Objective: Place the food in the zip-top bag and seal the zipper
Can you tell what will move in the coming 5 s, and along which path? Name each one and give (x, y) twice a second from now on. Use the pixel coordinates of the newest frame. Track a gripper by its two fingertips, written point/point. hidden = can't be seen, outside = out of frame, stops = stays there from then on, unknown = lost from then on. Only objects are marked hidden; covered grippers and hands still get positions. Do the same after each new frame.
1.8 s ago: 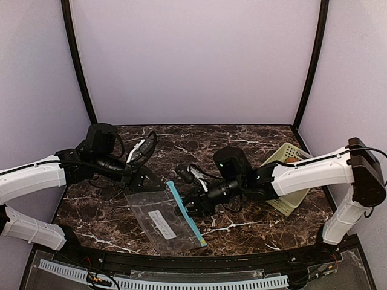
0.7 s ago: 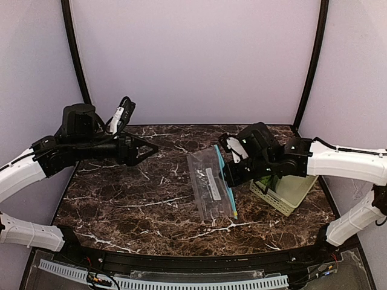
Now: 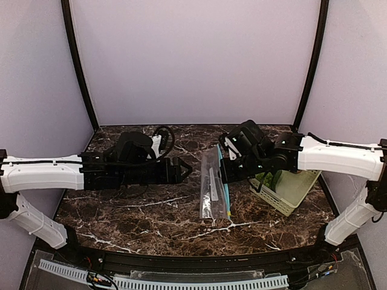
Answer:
left gripper: (192, 168)/(192, 170) (213, 166)/(212, 170) (220, 169)/(219, 173) (220, 175)/(220, 178) (223, 180)/(223, 185) (225, 185)/(225, 191) (220, 185)/(220, 189) (217, 183)/(217, 186) (213, 181)/(213, 184) (207, 174)/(207, 177) (204, 178)/(204, 181)

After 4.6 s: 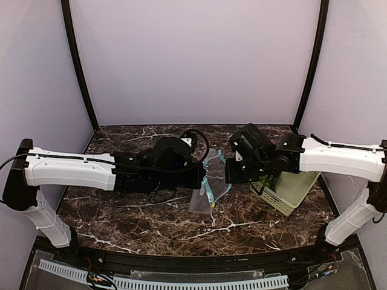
clear zip-top bag with blue zipper: (209, 181) (213, 183) (202, 185) (203, 188) (205, 190) (207, 192) (207, 199) (207, 201) (208, 202) (196, 199) (187, 197)
left gripper: (206, 173)/(206, 175) (203, 179)/(203, 182) (204, 180)/(204, 182) (207, 184)/(207, 186) (210, 185)/(210, 187) (212, 186)/(212, 189) (215, 188)/(215, 190) (217, 189)/(217, 191) (213, 187)/(213, 190) (202, 189)/(202, 191) (191, 189)/(191, 192)
right gripper: (225, 170)/(226, 173) (224, 173)/(224, 176) (217, 176)/(218, 179) (210, 175)/(212, 178) (209, 176)/(210, 179) (208, 181)/(210, 184) (210, 186)/(211, 188) (211, 189)/(212, 191) (210, 190)/(212, 194) (206, 184)/(208, 188) (228, 172)/(231, 177)

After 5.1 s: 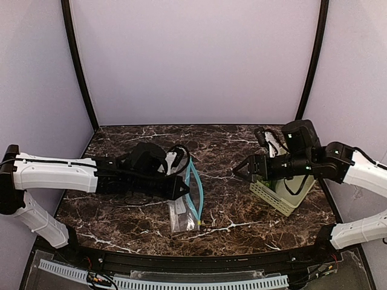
clear zip-top bag with blue zipper: (186, 197) (179, 195) (178, 195) (176, 195) (174, 195) (173, 195) (178, 197) (193, 195) (200, 196) (200, 197) (199, 199)
green cucumber: (276, 177) (276, 177) (276, 177) (277, 179) (278, 180) (281, 178) (281, 161) (263, 152) (231, 157) (208, 164) (205, 165)
left gripper: (190, 189)/(189, 192) (181, 188)/(181, 190) (180, 188)/(179, 190) (178, 189)/(177, 191) (176, 189)/(175, 192) (175, 189)/(174, 192) (180, 191)/(180, 193) (195, 190)/(195, 192) (202, 191)/(201, 193) (201, 193)/(201, 195) (200, 194)/(200, 196)
right gripper: (232, 170)/(236, 175) (268, 165)/(277, 169) (274, 169)/(284, 174) (274, 172)/(283, 176) (273, 174)/(282, 178) (276, 170)/(284, 174) (275, 151)/(279, 153) (256, 140)/(258, 143) (223, 147)/(225, 150) (201, 155)/(201, 158) (198, 156)/(198, 159)

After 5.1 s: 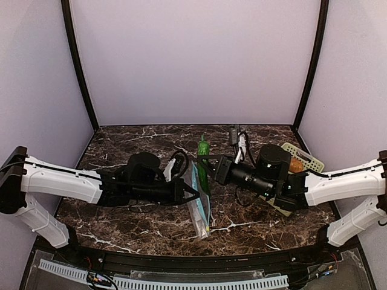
clear zip-top bag with blue zipper: (198, 199) (197, 199) (198, 198) (199, 202) (201, 206) (202, 208) (201, 206) (196, 203) (195, 205) (194, 208) (195, 211)
green cucumber: (204, 166) (200, 167) (197, 167) (199, 180) (200, 191) (202, 196) (205, 193) (200, 190) (198, 195) (195, 200) (194, 204)
left gripper: (200, 194)/(200, 196) (199, 193)/(199, 196) (198, 192)/(198, 195) (196, 193)/(196, 196) (194, 196)/(194, 198) (193, 197)/(193, 199) (193, 196)/(192, 198) (193, 195)/(192, 198) (190, 197)/(190, 200) (187, 199)/(187, 201) (184, 201)/(184, 202)
right gripper: (197, 156)/(197, 159) (194, 158)/(194, 161) (191, 159)/(191, 162) (192, 173)/(191, 176) (193, 185)/(192, 188) (195, 190)/(194, 194) (198, 184)/(198, 187) (193, 180)/(192, 183) (190, 186)/(190, 189) (188, 193)/(187, 197) (186, 199)/(185, 202)

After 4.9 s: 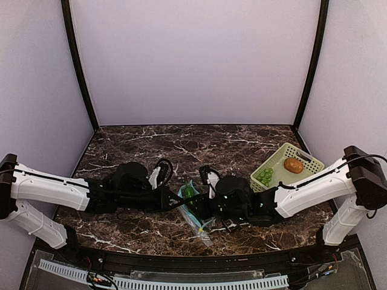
clear zip-top bag with blue zipper: (195, 211) (193, 211) (186, 211) (179, 211) (180, 209) (180, 207) (180, 201) (179, 199) (175, 202) (175, 204) (174, 205)
green cucumber: (193, 204) (194, 203) (188, 202) (183, 201) (180, 205) (177, 208) (179, 203) (178, 203) (172, 207) (172, 209) (171, 210)
left gripper: (184, 201)/(184, 202) (181, 201)/(181, 202) (181, 200)/(181, 202) (181, 199)/(180, 202) (181, 199)/(181, 201) (180, 197)/(180, 199) (171, 192)/(171, 194) (170, 189)/(169, 191) (174, 190)/(173, 193) (174, 192)/(173, 195) (173, 194)/(173, 196)
right gripper: (186, 199)/(184, 202) (185, 199)/(185, 202) (185, 199)/(186, 203) (186, 199)/(188, 203) (188, 201)/(189, 204) (189, 202)/(190, 204) (191, 193)/(191, 196) (192, 190)/(194, 193) (205, 185)/(211, 191) (248, 172)/(257, 177) (264, 173)/(275, 177)

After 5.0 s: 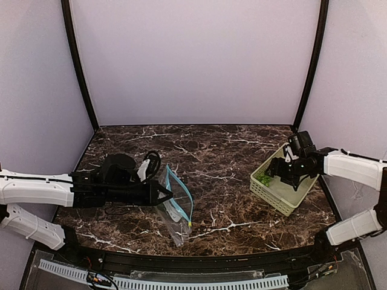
clear zip-top bag with blue zipper: (174, 205) (172, 205) (169, 203) (169, 204) (169, 205) (169, 206) (169, 206) (170, 207) (175, 207) (181, 208) (183, 210)
green cucumber: (171, 210) (169, 210) (166, 207) (166, 208) (166, 210) (166, 210) (166, 211) (167, 211) (172, 212) (178, 213) (180, 214)
bunch of green grapes: (265, 177) (265, 177) (271, 179) (277, 182) (278, 185) (279, 185) (283, 178) (284, 160) (267, 159) (236, 174) (209, 198)
left gripper: (173, 194)/(173, 196) (171, 194)/(171, 196) (168, 193)/(168, 195) (168, 194)/(168, 196) (169, 195)/(169, 197) (169, 195)/(169, 197) (169, 196)/(169, 198) (170, 196)/(170, 199) (175, 197)/(175, 199) (183, 198)/(183, 200) (186, 199)/(186, 201)
right gripper: (265, 173)/(276, 178) (261, 177)/(272, 182) (271, 173)/(280, 177) (273, 172)/(286, 178) (270, 180)/(285, 185) (272, 181)/(283, 186) (276, 173)/(282, 177) (277, 156)/(280, 159) (262, 157)/(264, 160) (232, 174)/(234, 177) (204, 198)/(206, 201)

